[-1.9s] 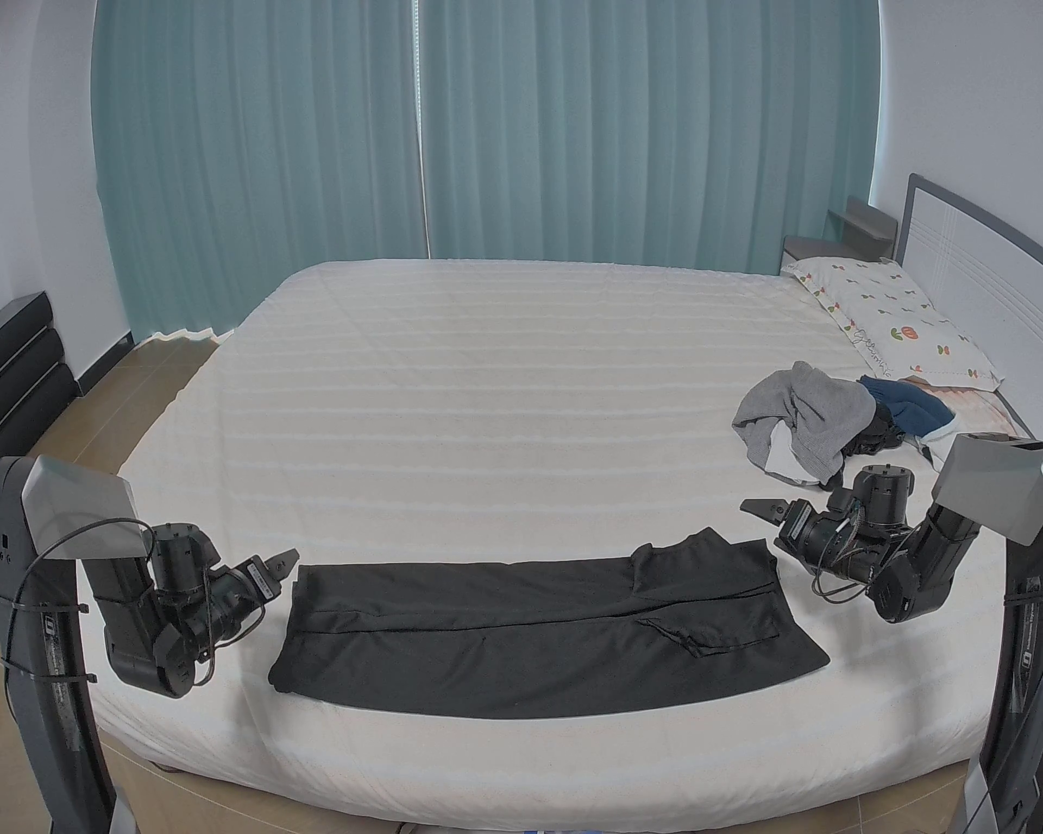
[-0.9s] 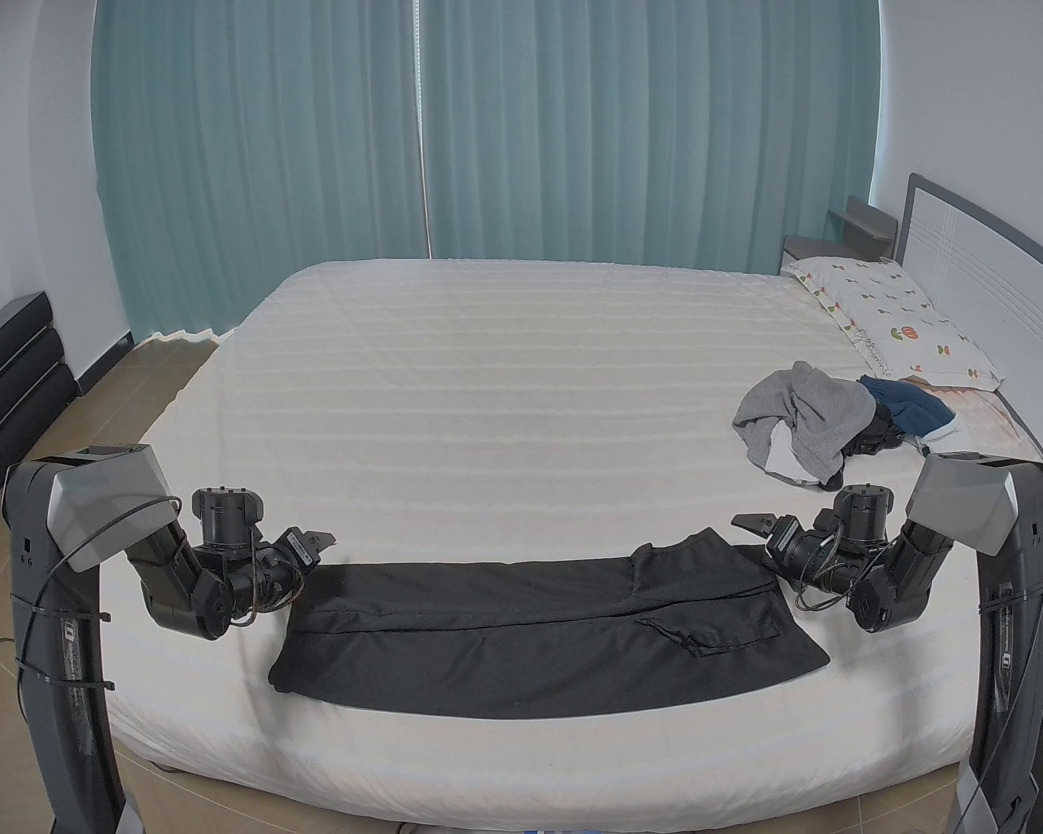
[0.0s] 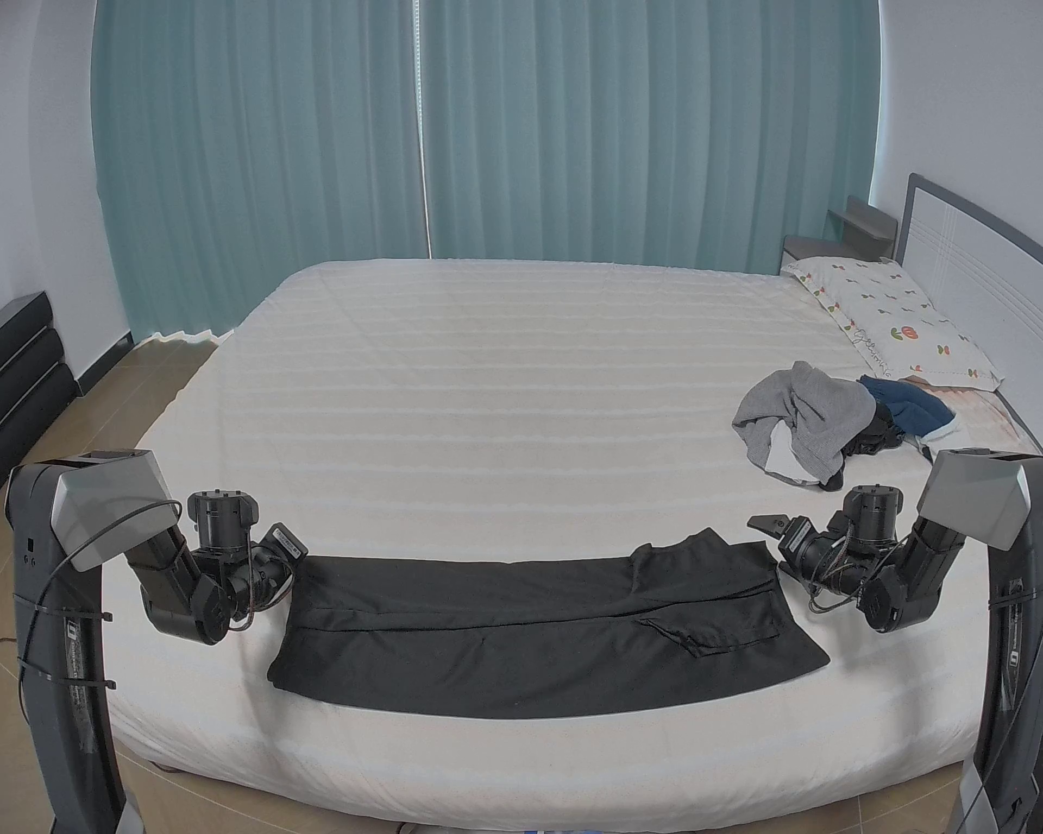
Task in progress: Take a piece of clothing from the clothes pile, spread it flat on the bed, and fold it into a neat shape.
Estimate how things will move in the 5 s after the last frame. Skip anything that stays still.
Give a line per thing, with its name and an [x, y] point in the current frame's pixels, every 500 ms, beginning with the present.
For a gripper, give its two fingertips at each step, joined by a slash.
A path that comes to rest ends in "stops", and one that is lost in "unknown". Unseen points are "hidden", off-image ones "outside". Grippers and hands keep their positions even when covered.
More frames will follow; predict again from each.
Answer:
robot's left gripper: [295, 555]/[297, 552] [295, 556]/[297, 553] [293, 562]/[300, 553] [271, 580]/[306, 532] [270, 582]/[305, 534] [270, 583]/[305, 534] [270, 583]/[305, 535] [270, 583]/[305, 535] [263, 575]/[298, 526] [257, 598]/[298, 545] [282, 623]/[327, 569]
robot's right gripper: [753, 515]/[782, 557] [761, 545]/[766, 551] [770, 540]/[772, 543] [757, 490]/[788, 530] [720, 527]/[763, 553] [714, 535]/[758, 557] [744, 559]/[746, 560] [763, 579]/[765, 580] [756, 576]/[780, 585] [732, 538]/[775, 581] [725, 552]/[766, 601]

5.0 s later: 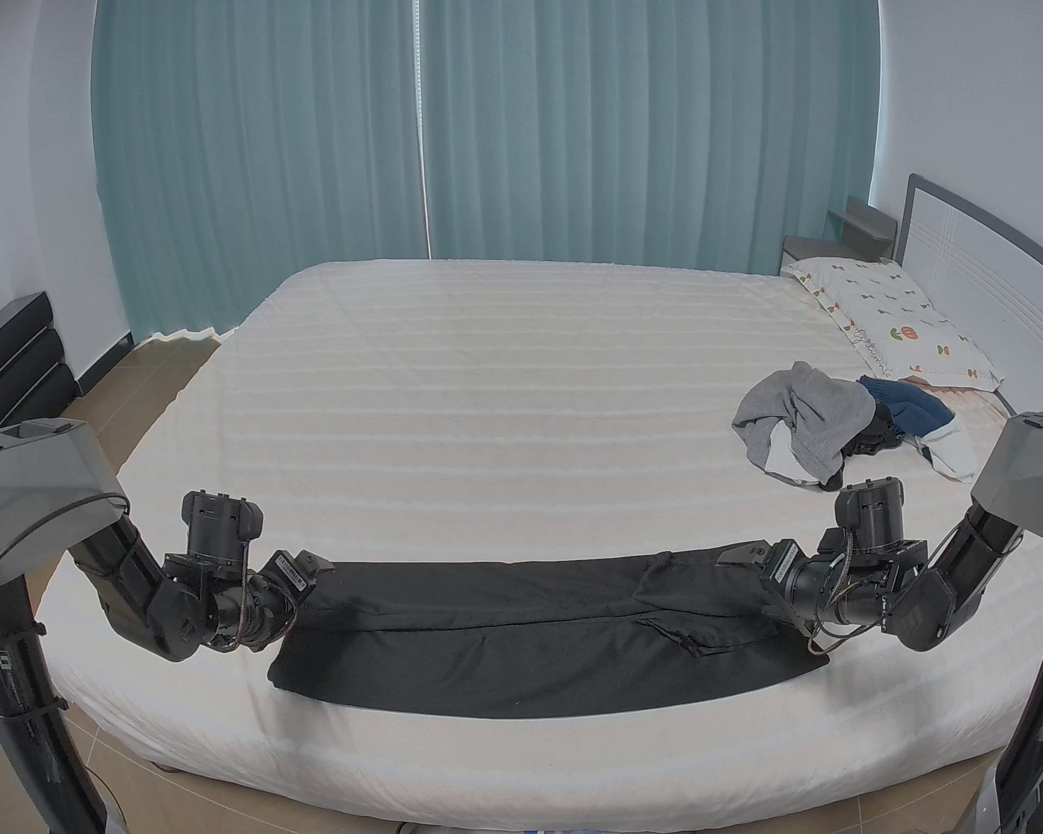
robot's left gripper: [282, 623]/[327, 569] [287, 618]/[329, 564] [301, 600]/[304, 596] [295, 588]/[298, 585] [292, 571]/[294, 567] [293, 572]/[295, 569] [293, 569]/[295, 566] [288, 519]/[290, 515] [286, 570]/[289, 567] [288, 595]/[295, 588] [265, 607]/[311, 561]
robot's right gripper: [725, 552]/[766, 601] [718, 557]/[761, 605] [719, 558]/[762, 606] [710, 562]/[756, 610] [710, 567]/[757, 617] [708, 562]/[751, 615] [730, 574]/[732, 577] [738, 486]/[739, 490] [740, 559]/[743, 561] [733, 592]/[735, 594] [734, 542]/[778, 586]

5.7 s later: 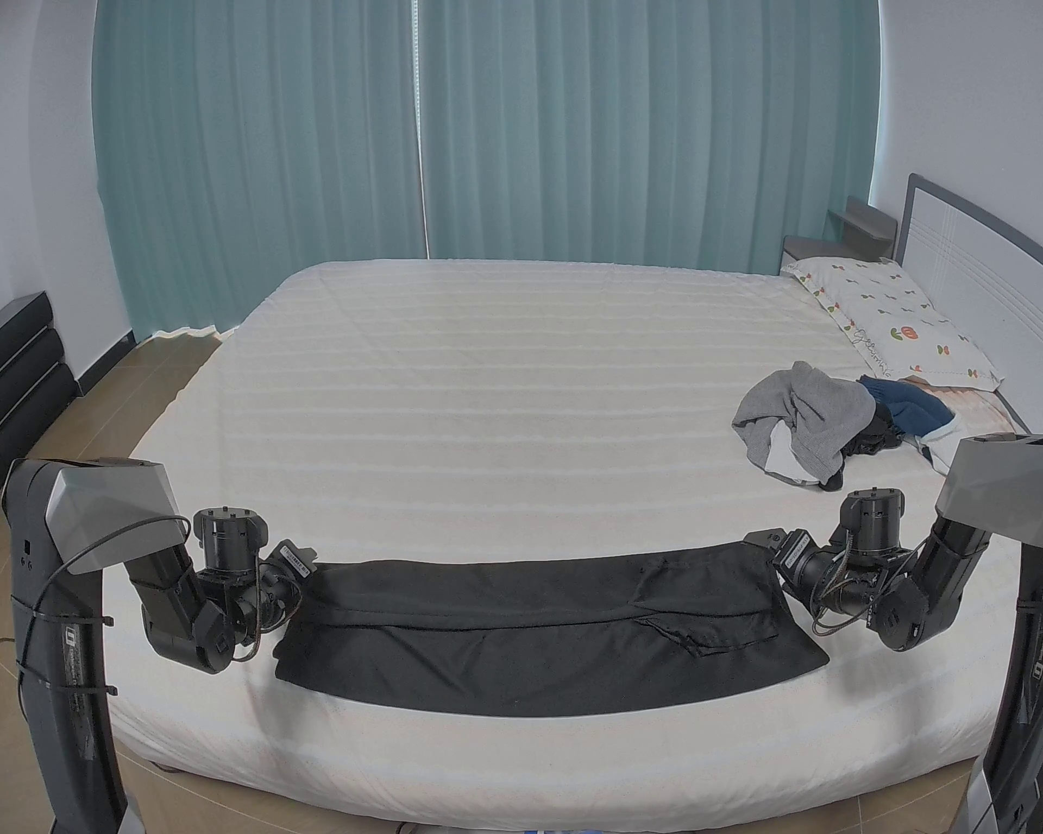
black garment: [548, 630] [548, 630] [548, 630] [548, 629] [548, 619] [548, 610] [547, 605] [545, 604] [544, 606] [544, 621] [543, 624]
robot's left gripper: [289, 580]/[312, 555] [290, 562]/[293, 557] [258, 587]/[291, 534] [248, 627]/[279, 567] [276, 661]/[313, 606] [296, 640]/[310, 622] [295, 637]/[298, 634] [295, 638]/[297, 635] [279, 646]/[282, 643] [273, 664]/[276, 661] [253, 699]/[303, 657]
robot's right gripper: [750, 532]/[786, 578] [750, 536]/[786, 582] [757, 518]/[791, 569] [773, 539]/[803, 594] [764, 569]/[793, 623] [751, 596]/[785, 647] [745, 620]/[783, 667] [753, 640]/[761, 649] [766, 649]/[768, 651] [772, 663]/[775, 665] [754, 637]/[799, 677]

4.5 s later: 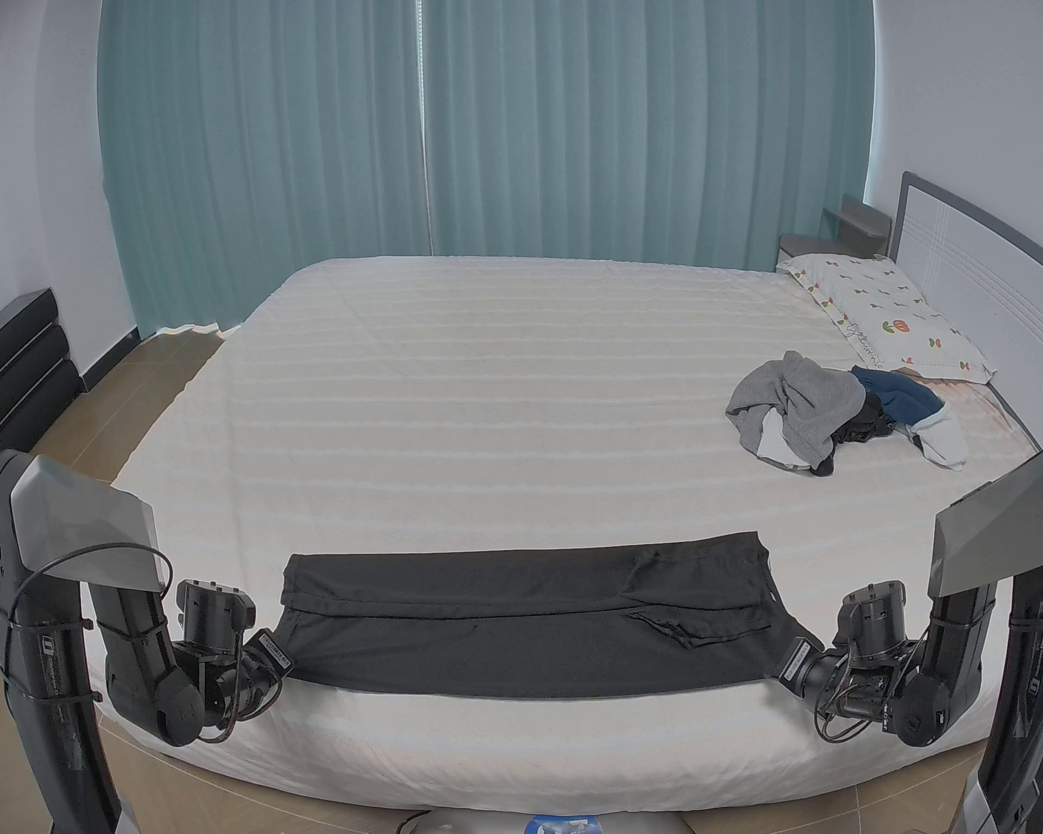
robot's left gripper: [273, 664]/[276, 661] [253, 699]/[303, 657] [258, 678]/[291, 624] [255, 668]/[286, 612] stops
robot's right gripper: [772, 663]/[775, 665] [754, 637]/[799, 677] [731, 584]/[765, 637] [699, 593]/[735, 642] [699, 593]/[735, 641] [718, 618]/[720, 620] [722, 634]/[724, 637] [726, 654]/[729, 656] [711, 641]/[755, 677] [711, 581]/[753, 624] [715, 608]/[757, 647]

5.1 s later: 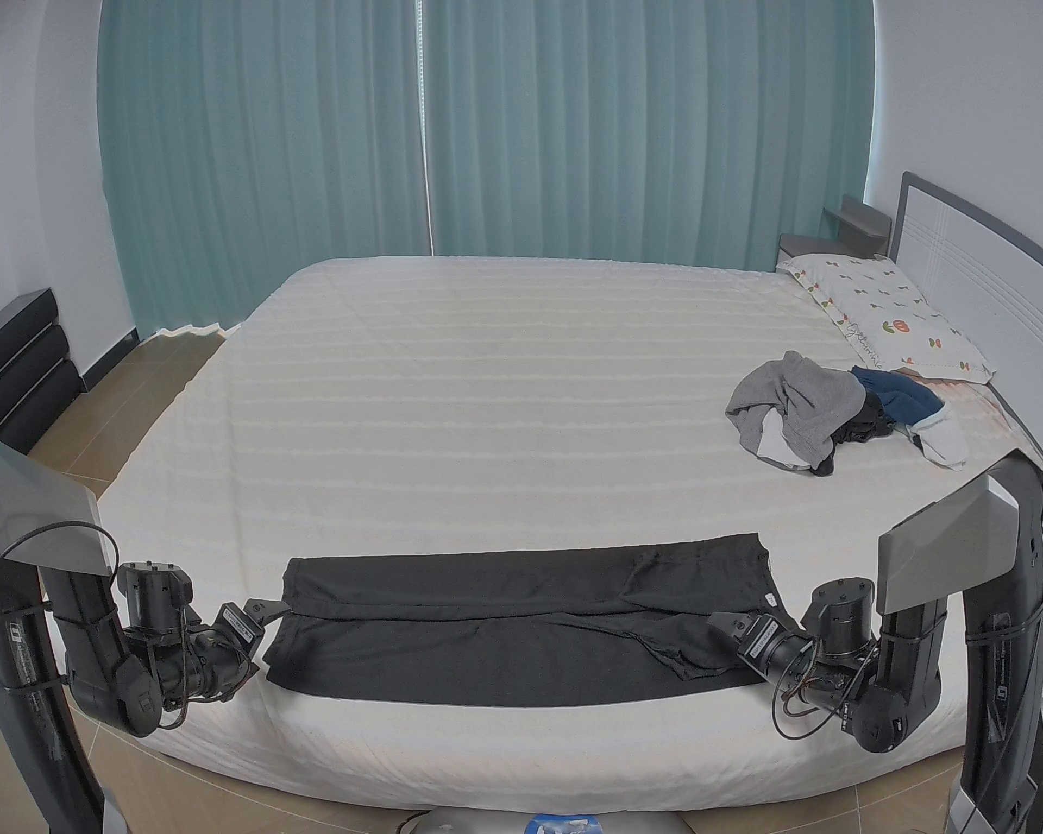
robot's left gripper: [256, 666]/[286, 610] [256, 666]/[286, 610] [256, 666]/[286, 610] [256, 666]/[286, 609] [247, 638]/[280, 583] [258, 599]/[310, 567] [278, 615]/[332, 589] [283, 610]/[340, 591] [284, 614]/[343, 599] [309, 604]/[314, 603] [294, 590]/[298, 589]
robot's right gripper: [717, 610]/[759, 649] [702, 584]/[748, 619] [629, 616]/[683, 642] [610, 629]/[665, 652] [726, 590]/[761, 637] [755, 587]/[781, 641] [773, 589]/[795, 645] stops

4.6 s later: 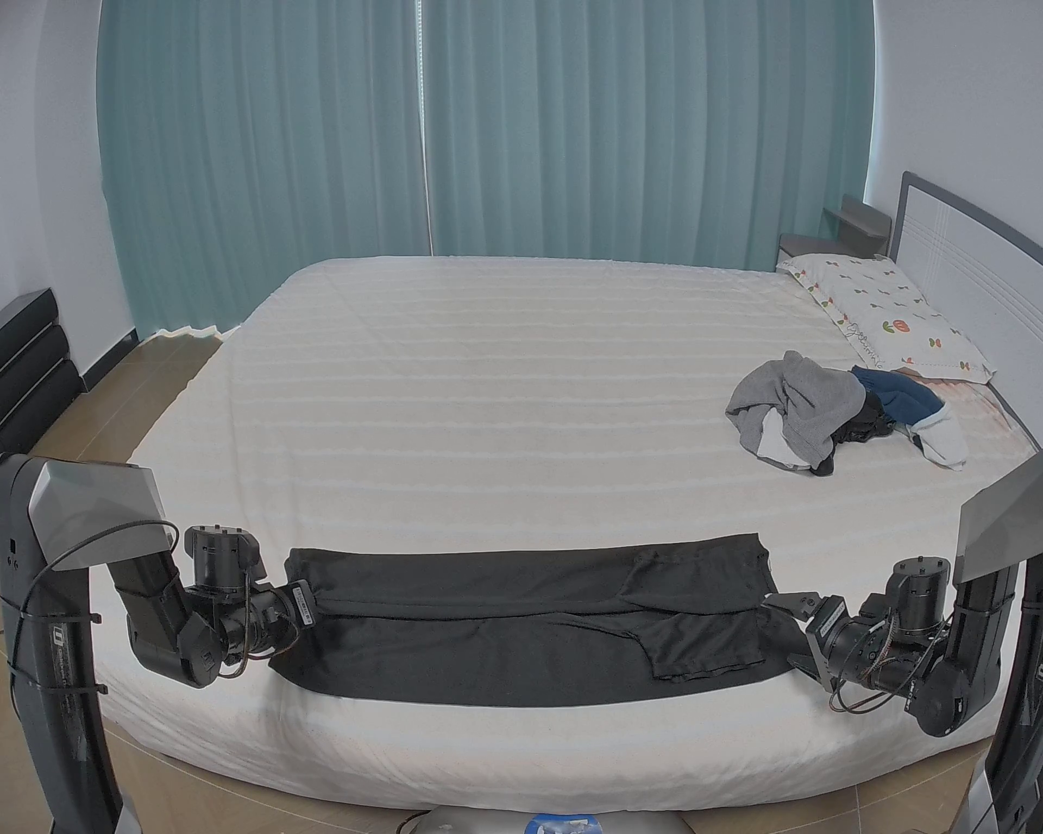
black garment: [543, 622] [538, 623] [533, 624] [532, 611] [535, 595] [527, 590] [499, 591] [466, 590] [433, 590] [429, 601] [429, 601]
robot's left gripper: [307, 600]/[311, 599] [292, 589]/[296, 588] [277, 582]/[281, 580] [280, 583]/[285, 581] [290, 567]/[294, 565] [305, 560]/[310, 557] [321, 551]/[326, 549] [398, 523]/[404, 521] [465, 518]/[471, 516] [483, 533]/[499, 527] [425, 535]/[497, 495]
robot's right gripper: [770, 595]/[792, 650] [773, 593]/[795, 648] [792, 573]/[810, 630] [813, 556]/[827, 615] [804, 567]/[818, 625] [801, 573]/[814, 631] [797, 578]/[812, 635] [795, 581]/[810, 638] stops

